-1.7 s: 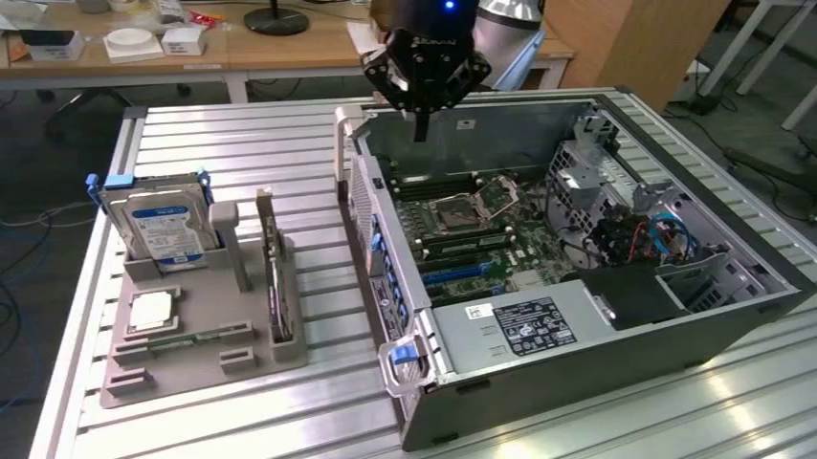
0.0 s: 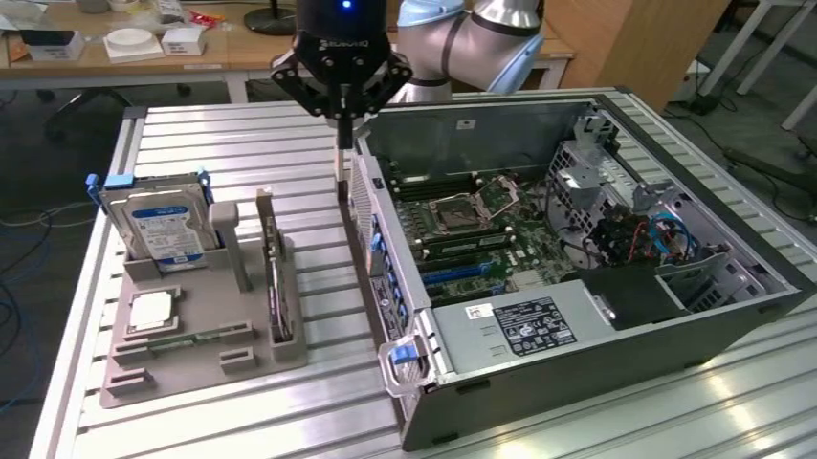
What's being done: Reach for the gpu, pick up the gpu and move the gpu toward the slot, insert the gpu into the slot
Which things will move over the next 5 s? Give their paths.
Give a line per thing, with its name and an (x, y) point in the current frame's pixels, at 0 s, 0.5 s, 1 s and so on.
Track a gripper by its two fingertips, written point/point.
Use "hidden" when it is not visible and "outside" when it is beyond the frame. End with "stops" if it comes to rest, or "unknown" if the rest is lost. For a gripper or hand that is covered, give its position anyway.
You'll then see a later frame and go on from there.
gripper: (346, 146)/(346, 146) (323, 148)/(323, 148) (307, 150)/(307, 150) (290, 153)/(290, 153) (271, 155)/(270, 155) (252, 157)/(252, 157) (247, 157)/(247, 157) (247, 157)/(247, 157) (249, 157)/(246, 157) (261, 156)/(233, 158) (269, 154)/(223, 158)

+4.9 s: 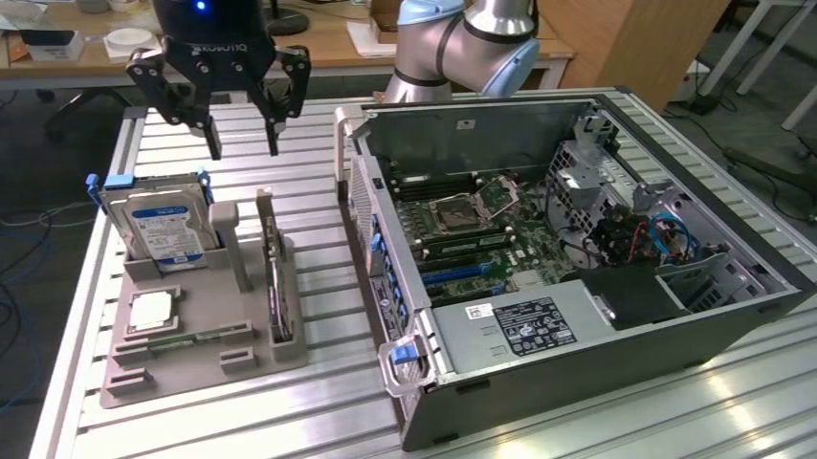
gripper: (266, 155)/(226, 158) (270, 154)/(219, 160) (269, 163)/(217, 168) (272, 182)/(219, 188) (273, 191)/(221, 197) (274, 200)/(223, 207) (276, 209)/(225, 217) (277, 216)/(226, 224) (279, 223)/(230, 230) (284, 229)/(236, 237) (286, 243)/(238, 250)

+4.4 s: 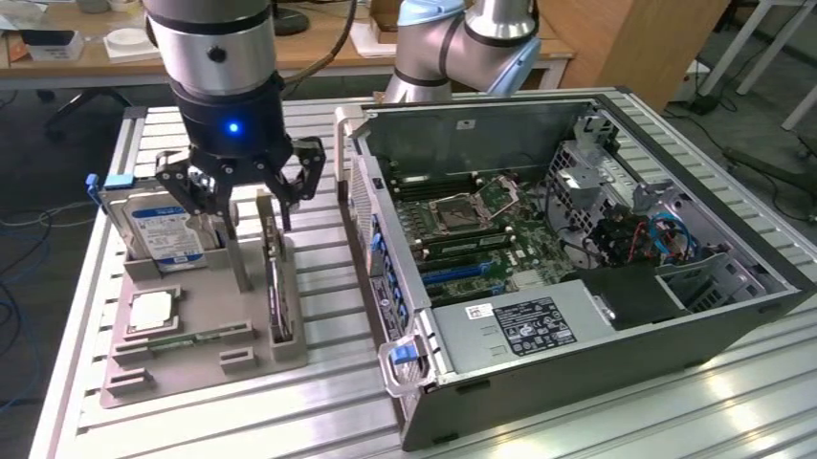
gripper: (284, 227)/(235, 235) (286, 240)/(237, 248) (288, 251)/(239, 259) (289, 257)/(242, 265) (291, 263)/(244, 269) (292, 268)/(246, 273) (292, 272)/(247, 279) (293, 275)/(248, 282) (294, 279)/(249, 286) (294, 284)/(250, 291) (295, 287)/(251, 294)

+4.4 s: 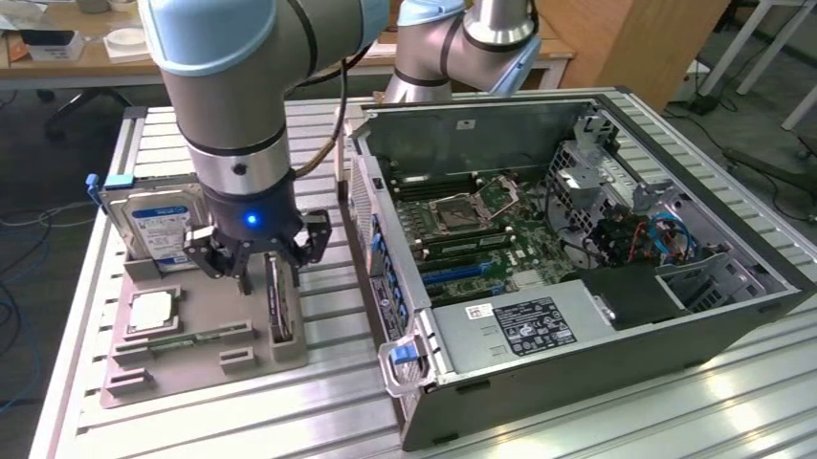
gripper: (294, 283)/(250, 290) (295, 287)/(251, 294) (294, 285)/(251, 292) (294, 280)/(251, 287) (294, 285)/(252, 292) (295, 286)/(253, 293) (294, 287)/(254, 293) (291, 288)/(258, 293) (288, 289)/(261, 293) stops

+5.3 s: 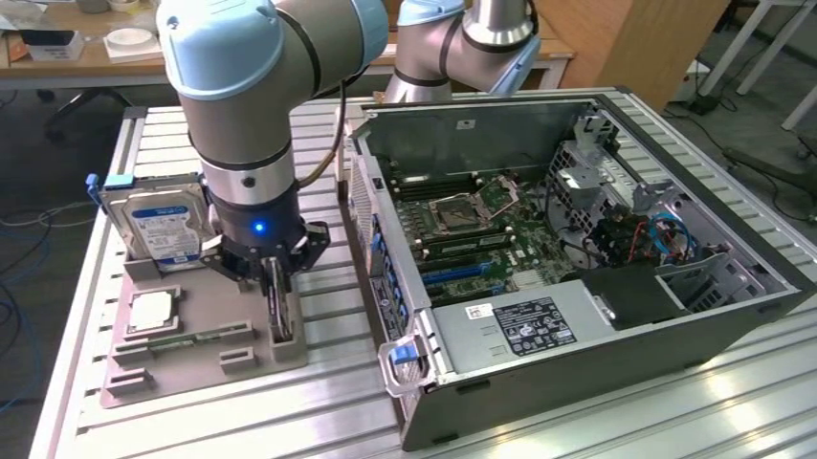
graphics card: (274, 270) (274, 270) (274, 270) (274, 270) (274, 268) (272, 260) (269, 249) (266, 238) (264, 226) (261, 214) (258, 201)
gripper: (287, 289)/(267, 292) (284, 290)/(270, 292) (284, 290)/(270, 292) (284, 290)/(270, 292) (284, 288)/(270, 290) (282, 278)/(267, 280) (280, 267)/(265, 269) (278, 254)/(262, 256) (275, 241)/(259, 243) (273, 226)/(256, 229) (270, 213)/(253, 215)

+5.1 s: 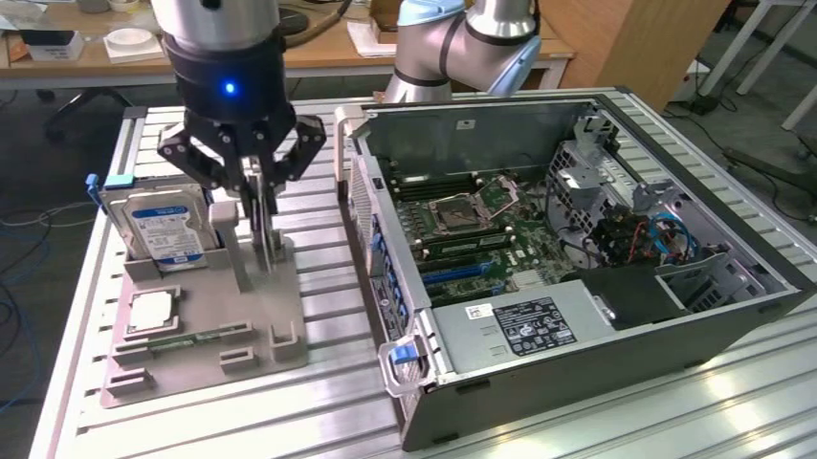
graphics card: (258, 199) (255, 185) (252, 169) (252, 161) (253, 155) (254, 149) (259, 145) (273, 143) (281, 143) stops
gripper: (270, 211)/(252, 213) (267, 196)/(249, 198) (264, 180)/(245, 182) (262, 165)/(242, 167) (259, 153)/(238, 154) (260, 152)/(239, 154) (273, 151)/(252, 153) (283, 150)/(263, 152) (292, 150)/(272, 151) stops

